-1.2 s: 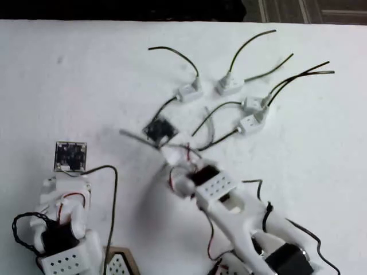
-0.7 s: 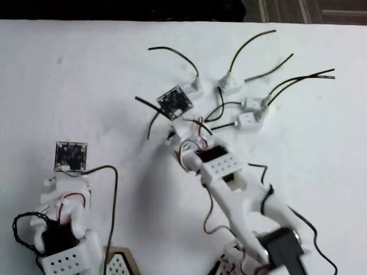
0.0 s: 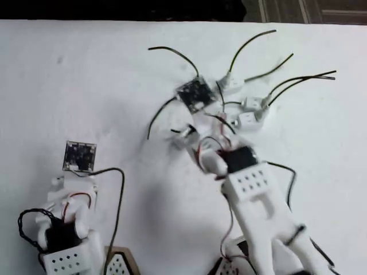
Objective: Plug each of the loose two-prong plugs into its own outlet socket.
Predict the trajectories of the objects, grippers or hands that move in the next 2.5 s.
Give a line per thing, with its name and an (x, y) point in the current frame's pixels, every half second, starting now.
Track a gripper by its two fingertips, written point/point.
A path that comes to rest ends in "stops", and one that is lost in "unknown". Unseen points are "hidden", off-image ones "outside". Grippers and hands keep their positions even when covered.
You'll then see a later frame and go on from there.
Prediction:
left gripper: (55, 180)/(81, 178) (69, 180)/(90, 179) (84, 179)/(99, 180) (90, 179)/(103, 180) stops
right gripper: (175, 144)/(205, 132) (191, 163)/(215, 152) (206, 182)/(224, 172) (213, 192)/(228, 181) (214, 194)/(228, 182) (214, 196)/(228, 184)

